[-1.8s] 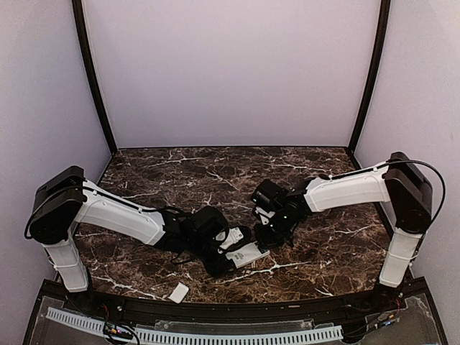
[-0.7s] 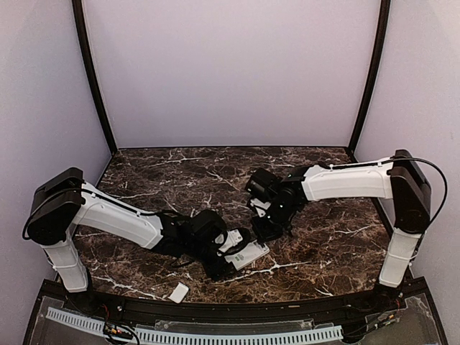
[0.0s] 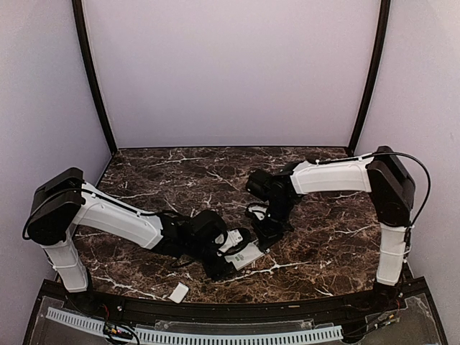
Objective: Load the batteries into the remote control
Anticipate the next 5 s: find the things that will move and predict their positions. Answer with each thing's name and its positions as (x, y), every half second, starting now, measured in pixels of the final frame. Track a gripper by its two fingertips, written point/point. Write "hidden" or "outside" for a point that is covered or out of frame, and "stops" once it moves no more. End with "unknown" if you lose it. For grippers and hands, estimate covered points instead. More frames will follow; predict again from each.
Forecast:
robot's left gripper: (226, 256)/(235, 274) (226, 256)/(235, 274) (227, 255)/(237, 273) (232, 252)/(239, 268) (233, 252)/(239, 266) (233, 252)/(239, 266) (233, 252)/(239, 266) (233, 252)/(239, 266) (234, 252)/(239, 266) (235, 251)/(240, 265) (240, 250)/(244, 264)
robot's right gripper: (261, 249)/(263, 249) (260, 249)/(262, 248) (259, 249)/(261, 249) (259, 248)/(261, 248) (260, 248)/(261, 248) (259, 246)/(260, 246) (259, 247)/(260, 247) (259, 247)/(261, 247) (256, 243)/(261, 242) (257, 242)/(263, 241) (258, 223)/(263, 221)

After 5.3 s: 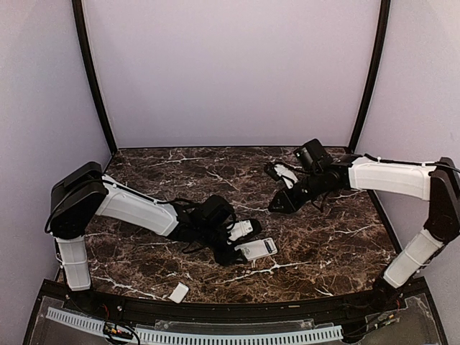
robot's right gripper: (269, 209)/(273, 206) (274, 231)/(275, 222) (273, 257)/(271, 249) (272, 252)/(271, 247) (272, 251)/(271, 247) (271, 252)/(270, 248) (270, 251)/(269, 247) stops

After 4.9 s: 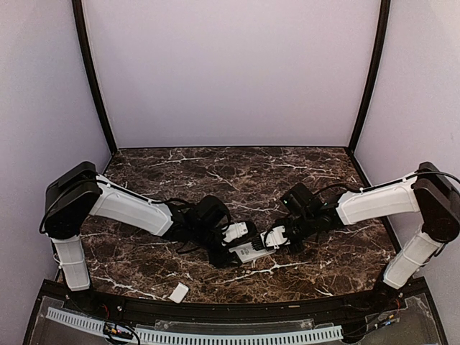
robot's left gripper: (235, 252)/(240, 267) (237, 252)/(241, 268) (237, 252)/(242, 271) (229, 253)/(237, 271) (218, 249)/(227, 264) (217, 248)/(227, 264) (217, 248)/(227, 263) (220, 246)/(229, 256) (227, 240)/(237, 248) stops
robot's right gripper: (269, 248)/(268, 246) (268, 243)/(267, 235) (270, 212)/(273, 210) (272, 237)/(274, 236) (266, 242)/(269, 242) (265, 244)/(268, 243) (264, 239)/(265, 238) (267, 239)/(269, 238) (267, 245)/(268, 245) stops

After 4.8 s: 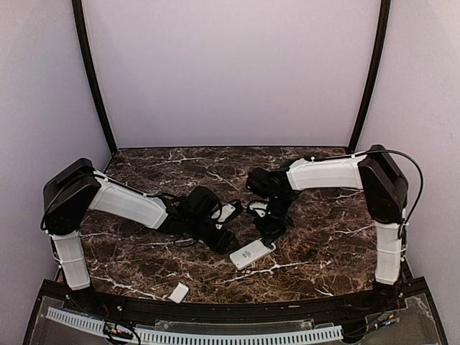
robot's left gripper: (230, 241)/(239, 248) (230, 241)/(240, 248) (230, 240)/(240, 248) (232, 240)/(241, 248) (233, 239)/(241, 245) (238, 235)/(246, 240) (243, 236)/(250, 241) stops
robot's right gripper: (265, 244)/(268, 243) (263, 244)/(266, 242) (263, 245)/(268, 243) (262, 240)/(267, 238) (280, 235)/(283, 235) (279, 245)/(283, 247) (271, 247)/(274, 249) (271, 252)/(274, 254) (269, 250)/(273, 252) stops

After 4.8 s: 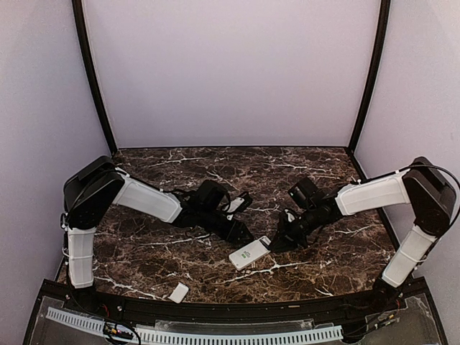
robot's left gripper: (246, 237)/(252, 240) (247, 238)/(253, 241) (249, 238)/(254, 241) (250, 238)/(255, 241) (250, 238)/(255, 241) (250, 238)/(255, 241) (250, 238)/(255, 241) (250, 238)/(254, 241) (242, 235)/(248, 239) (218, 217)/(226, 220) (157, 190)/(174, 190)
robot's right gripper: (269, 248)/(271, 250) (268, 248)/(270, 249) (267, 248)/(267, 248) (266, 247)/(268, 248) (270, 248)/(273, 249) (270, 240)/(271, 241) (268, 244)/(268, 244) (267, 240)/(267, 240) (261, 235)/(262, 235) (256, 228)/(258, 228) (201, 213)/(210, 210)

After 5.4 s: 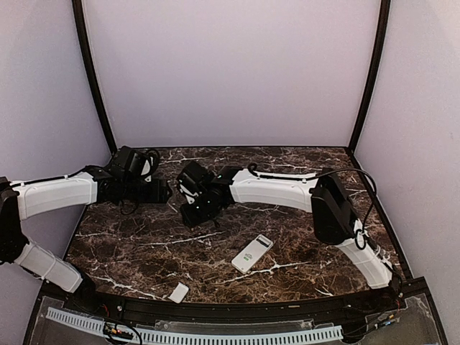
small battery: (190, 226) hidden hidden (183, 230) (161, 253) (140, 253) (130, 248) (119, 243) stops
robot's left gripper: (154, 194)/(171, 193) (154, 194)/(171, 193) (154, 193)/(172, 192) (156, 189)/(172, 188) (163, 176)/(180, 178) (140, 189)/(162, 190) (120, 201)/(141, 204) (120, 213)/(137, 228) (106, 226)/(122, 242) (111, 239)/(120, 246) (114, 239)/(120, 244)
robot's right gripper: (185, 223)/(197, 218) (189, 228)/(195, 225) (194, 230)/(195, 229) (210, 206)/(211, 206) (216, 174)/(216, 174) (203, 195)/(208, 192) (196, 234)/(203, 227) (222, 226)/(231, 217) (226, 225)/(234, 215) (228, 225)/(236, 215) (230, 224)/(238, 214)

